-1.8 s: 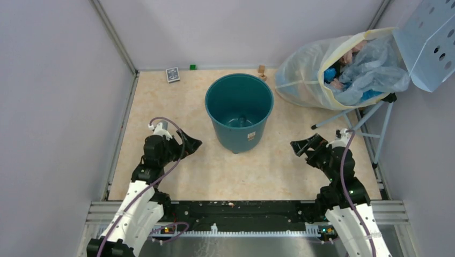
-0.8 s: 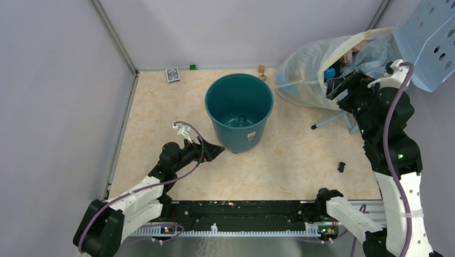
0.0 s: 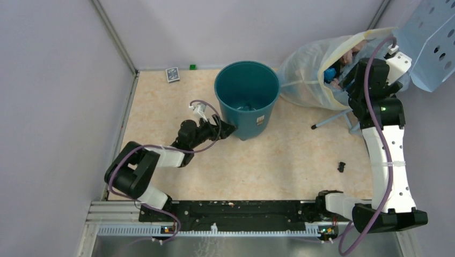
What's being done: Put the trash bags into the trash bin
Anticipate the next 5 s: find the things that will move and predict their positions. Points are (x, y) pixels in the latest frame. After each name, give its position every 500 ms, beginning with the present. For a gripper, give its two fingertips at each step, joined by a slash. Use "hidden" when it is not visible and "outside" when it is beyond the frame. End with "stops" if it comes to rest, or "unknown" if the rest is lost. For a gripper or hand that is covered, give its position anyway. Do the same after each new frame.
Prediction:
teal trash bin: (247, 99) (254, 85) stops
pale blue plastic trash bag: (373, 80) (373, 80) (333, 70) (268, 101) (267, 126) (267, 141) (269, 141) (269, 141) (245, 144) (236, 150) (238, 151)
robot's left gripper: (226, 128)/(237, 126) (233, 109)/(244, 107) (231, 123)/(241, 122) (217, 132)/(228, 134) (216, 152)/(227, 150) (233, 156)/(247, 161) (253, 149)/(271, 151) (256, 144)/(257, 144) (231, 138)/(231, 138) (235, 146)/(235, 146) (238, 140)/(238, 140)
robot's right gripper: (352, 81)/(372, 95) (350, 94)/(350, 94) (360, 64)/(360, 64) (288, 108)/(288, 108) (281, 145)/(294, 152) (279, 148)/(291, 152) (278, 135)/(289, 138) (281, 130)/(283, 130) (278, 128)/(290, 130) (249, 146)/(264, 144) (256, 153)/(272, 150)

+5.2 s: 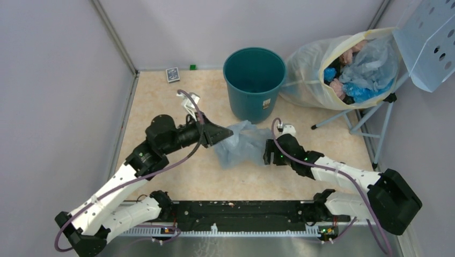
pale blue plastic trash bag: (243, 144) (247, 147) (245, 151) (235, 154) (242, 151) (248, 158) (248, 163) (247, 162) (253, 152) (262, 161) (260, 160)
robot's left gripper: (232, 131)/(232, 131) (224, 132)/(224, 132) (227, 137)/(227, 137) (235, 129)/(235, 129) (238, 108)/(238, 108) (247, 124)/(247, 124) (252, 129)/(252, 129) (246, 119)/(246, 119) (246, 108)/(246, 108) (243, 117)/(243, 117) (244, 106)/(244, 106)
robot's right gripper: (264, 156)/(280, 155) (275, 142)/(290, 143) (263, 143)/(263, 143) (238, 150)/(238, 150) (252, 161)/(253, 161) (256, 155)/(257, 155) (243, 151)/(243, 151) (233, 165)/(233, 165) (244, 156)/(244, 156) (246, 152)/(257, 143) (240, 146)/(252, 131)

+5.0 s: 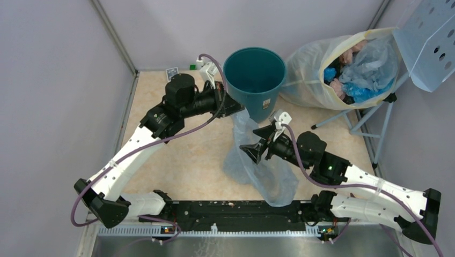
pale blue plastic trash bag: (260, 160) (261, 159) (265, 157) (266, 162) (263, 160) (257, 156) (257, 156) (255, 159) (257, 158) (261, 151) (258, 145)
robot's left gripper: (244, 106)/(244, 106) (241, 106)/(249, 106) (214, 130)/(223, 130) (230, 148)/(240, 152) (242, 150)/(247, 153) (238, 144)/(238, 144) (231, 142)/(231, 142) (231, 146)/(231, 146) (229, 146)/(229, 146) (216, 144)/(216, 144) (209, 137)/(220, 136)
robot's right gripper: (240, 145)/(252, 131) (243, 130)/(243, 129) (264, 132)/(264, 132) (263, 135)/(263, 135) (263, 137)/(264, 137) (275, 132)/(275, 131) (263, 137)/(278, 128) (273, 153)/(287, 145) (272, 154)/(272, 154) (311, 138)/(311, 138) (291, 139)/(291, 139)

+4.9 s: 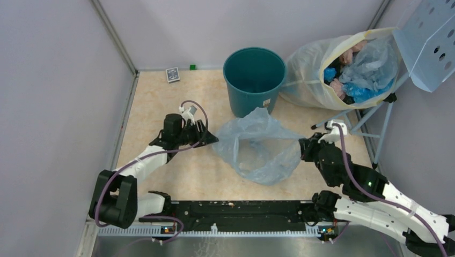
pale blue plastic trash bag: (259, 148) (256, 142) (258, 152) (260, 153) (255, 153) (251, 154) (249, 153) (249, 155) (248, 157) (248, 160) (234, 167)
robot's left gripper: (213, 140)/(218, 139) (217, 127)/(231, 135) (194, 126)/(214, 127) (229, 127)/(242, 137) (252, 133)/(266, 141) (255, 128)/(273, 135) (255, 122)/(265, 124) (263, 126)/(268, 129) (246, 127)/(246, 127) (231, 139)/(231, 139) (232, 145)/(232, 145)
robot's right gripper: (300, 138)/(301, 138) (277, 140)/(277, 140) (289, 139)/(289, 139) (282, 138)/(282, 138) (275, 137)/(275, 137) (270, 138)/(270, 138) (269, 139)/(269, 139) (270, 139)/(270, 139) (287, 141)/(287, 142) (283, 145)/(302, 145) (254, 152)/(270, 139)

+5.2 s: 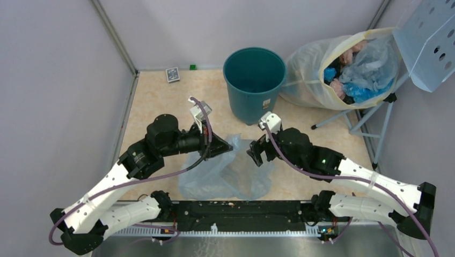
pale blue plastic trash bag: (227, 171) (232, 169) (252, 160) (262, 155) (255, 159) (258, 160) (259, 162) stops
robot's left gripper: (233, 147)/(233, 147) (233, 144)/(233, 144) (240, 139)/(240, 139) (225, 130)/(237, 143) (215, 130)/(232, 134) (217, 144)/(231, 144) (228, 176)/(240, 178) (222, 169)/(236, 170) (223, 170)/(234, 169) (229, 169)/(234, 167) (233, 159)/(233, 159)
robot's right gripper: (248, 150)/(263, 136) (245, 144)/(248, 139) (275, 121)/(276, 121) (266, 144)/(266, 144) (263, 163)/(265, 162) (262, 157)/(276, 150) (252, 143)/(269, 137) (256, 149)/(273, 142) (272, 130)/(286, 127) (275, 144)/(283, 143) (275, 141)/(275, 141)

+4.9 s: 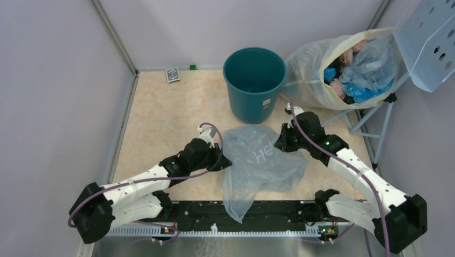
pale blue plastic trash bag: (260, 166) (261, 131) (262, 91) (266, 86) (264, 86) (262, 87) (263, 87) (265, 86) (262, 80) (261, 75) (261, 75)
robot's left gripper: (232, 163)/(232, 163) (230, 134)/(230, 134) (236, 79)/(236, 79) (235, 73)/(241, 71) (204, 62)/(222, 65) (217, 84)/(236, 95) (230, 97)/(249, 113) (234, 99)/(234, 99) (226, 73)/(226, 73) (236, 68)/(236, 68) (232, 65)/(232, 65)
robot's right gripper: (275, 144)/(275, 144) (276, 119)/(276, 119) (288, 71)/(289, 71) (279, 61)/(279, 61) (272, 62)/(273, 62) (264, 65)/(266, 65) (260, 64)/(269, 64) (263, 46)/(274, 45) (251, 65)/(252, 64) (257, 56)/(264, 54) (281, 53)/(301, 49)

